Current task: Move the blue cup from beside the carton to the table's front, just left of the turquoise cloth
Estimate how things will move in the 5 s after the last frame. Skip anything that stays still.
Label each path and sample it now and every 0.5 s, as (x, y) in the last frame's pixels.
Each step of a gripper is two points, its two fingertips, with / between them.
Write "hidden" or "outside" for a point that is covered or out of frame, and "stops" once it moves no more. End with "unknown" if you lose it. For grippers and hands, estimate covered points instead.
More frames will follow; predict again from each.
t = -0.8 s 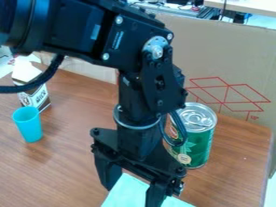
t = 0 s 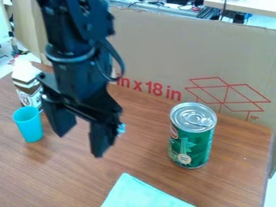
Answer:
blue plastic cup: (28, 124) (28, 124) (28, 124) (28, 124) (28, 124) (30, 123) (37, 124) (38, 131) (57, 173) (65, 199) (62, 202)
black robot gripper: (62, 135)/(99, 156) (21, 112)/(50, 127) (18, 110)/(43, 123) (21, 111)/(44, 123) (25, 116)/(48, 126) (27, 119)/(52, 133) (37, 125)/(47, 131) (38, 133)/(46, 137) (56, 177)/(64, 182) (64, 205)/(73, 205) (54, 200)/(73, 205)

